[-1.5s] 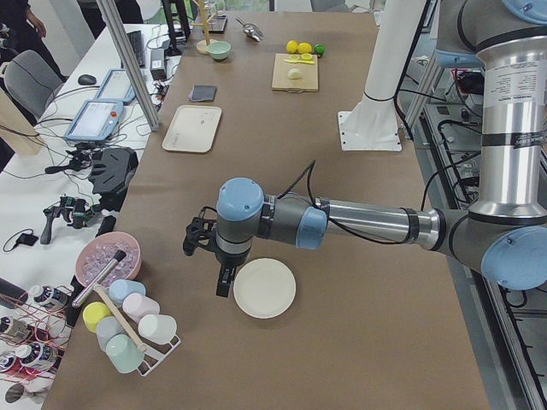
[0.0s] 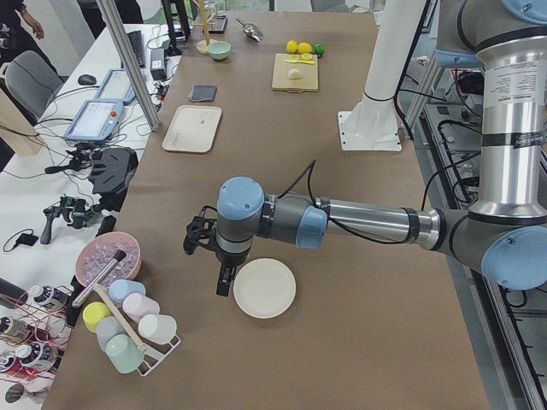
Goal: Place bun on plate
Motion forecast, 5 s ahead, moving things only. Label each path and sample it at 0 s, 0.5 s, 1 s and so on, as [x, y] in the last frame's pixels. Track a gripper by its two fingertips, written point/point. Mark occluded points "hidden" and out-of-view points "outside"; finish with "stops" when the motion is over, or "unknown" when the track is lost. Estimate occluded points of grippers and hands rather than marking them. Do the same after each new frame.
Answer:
robot's left gripper: [224, 291]/[233, 261] [223, 288]/[233, 257] [219, 284]/[230, 255] [216, 283]/[228, 253] [219, 294]/[230, 264] [228, 329]/[237, 298] [245, 330]/[251, 299] [252, 321]/[257, 292] [256, 319]/[262, 291] [262, 326]/[267, 298] [266, 325]/[269, 304]
robot's right gripper: outside outside outside outside outside [272, 3]/outside [268, 3]/outside stops

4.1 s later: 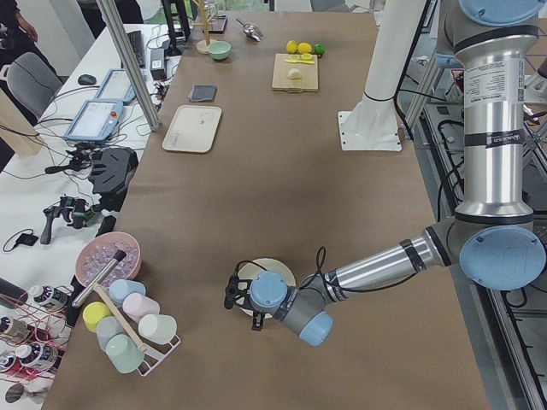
round cream plate: [265, 288] [267, 286] [270, 284] [272, 282] [261, 243] [250, 203] [244, 167] [251, 147] [258, 126] [265, 122] [272, 123]
robot's left gripper: [258, 321]/[263, 293] [263, 325]/[267, 301] [266, 323]/[269, 306] [266, 313]/[266, 311] [252, 282]/[252, 281] [240, 232]/[240, 230] [244, 191]/[244, 190] [250, 160]/[249, 159] [264, 141]/[264, 140] [279, 140]/[279, 139] [281, 144]/[281, 143]
robot's right gripper: [267, 3]/outside [266, 3]/outside [265, 2]/outside [265, 2]/outside [264, 3]/outside [258, 14]/[256, 8] [253, 46]/[252, 40] [272, 62]/[268, 54] [286, 71]/[283, 63] [291, 77]/[288, 69] [294, 78]/[290, 70]

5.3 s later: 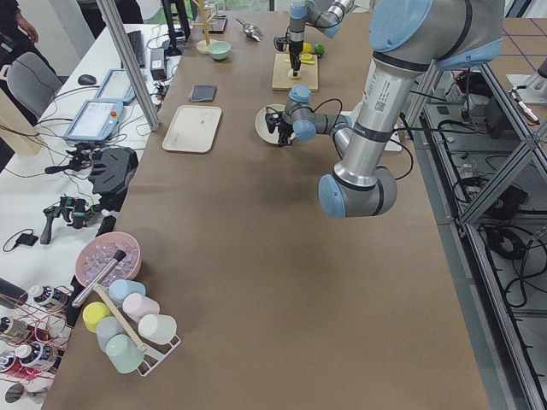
small pale bun: [294, 73] [294, 73] [292, 76] [287, 84] [282, 92] [280, 103] [280, 115] [279, 122] [276, 120] stops
robot's left gripper: [280, 147]/[280, 145] [277, 146]/[275, 140] [271, 140]/[268, 129] [262, 148]/[259, 132] [240, 161]/[243, 144] [226, 190]/[232, 173] [228, 218]/[234, 198] [224, 235]/[232, 213] [215, 263]/[227, 237] [214, 270]/[227, 243] [213, 272]/[226, 245]
robot's right gripper: [295, 77]/[292, 72] [294, 76]/[293, 74] [293, 76]/[293, 75] [288, 79]/[287, 79] [282, 91]/[282, 90] [275, 109]/[275, 108] [278, 122]/[277, 121] [279, 127]/[278, 125] [276, 117]/[276, 108] [279, 117]/[278, 107] [269, 98]/[270, 87]

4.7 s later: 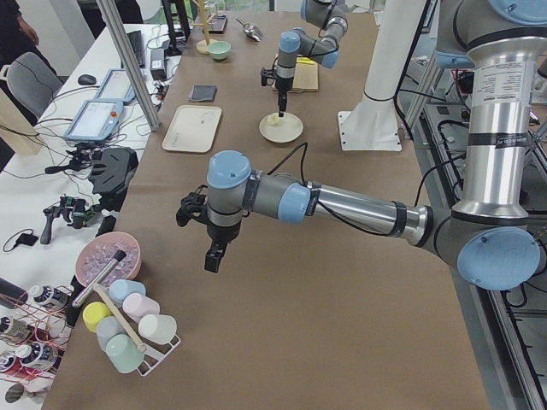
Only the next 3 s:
robot's left gripper: [214, 270]/[227, 243] [213, 275]/[225, 248] [214, 283]/[226, 254] [223, 297]/[233, 266] [226, 315]/[234, 283] [221, 315]/[230, 283] [219, 306]/[229, 275]
robot's right gripper: [279, 117]/[278, 106] [263, 81]/[263, 70] [255, 27]/[253, 17] [268, 3]/outside [276, 5]/outside stops

